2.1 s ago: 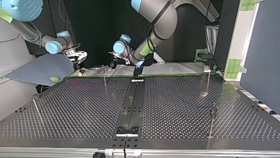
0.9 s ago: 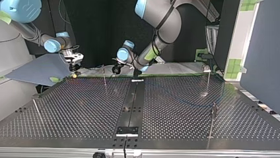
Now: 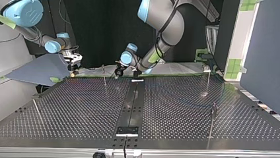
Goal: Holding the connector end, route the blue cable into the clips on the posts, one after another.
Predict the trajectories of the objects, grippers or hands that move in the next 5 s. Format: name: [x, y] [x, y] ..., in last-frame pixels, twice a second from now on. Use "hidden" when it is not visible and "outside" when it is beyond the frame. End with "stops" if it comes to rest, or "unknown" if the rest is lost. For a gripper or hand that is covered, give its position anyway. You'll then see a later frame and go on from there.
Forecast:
blue cable: [162, 90] [162, 89] [162, 89] [163, 89] [164, 87] [166, 85] [166, 83] stops
robot's left gripper: [116, 78] [115, 80] [115, 79] [113, 78] [112, 74] [108, 68] [109, 61] [107, 60] [106, 62] [107, 62] [108, 61]

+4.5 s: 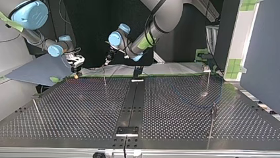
robot's left gripper: [107, 62] [108, 61] [110, 61] [106, 57] [112, 60] [116, 58] [119, 55] [124, 48] [130, 42] [134, 44] [146, 48]

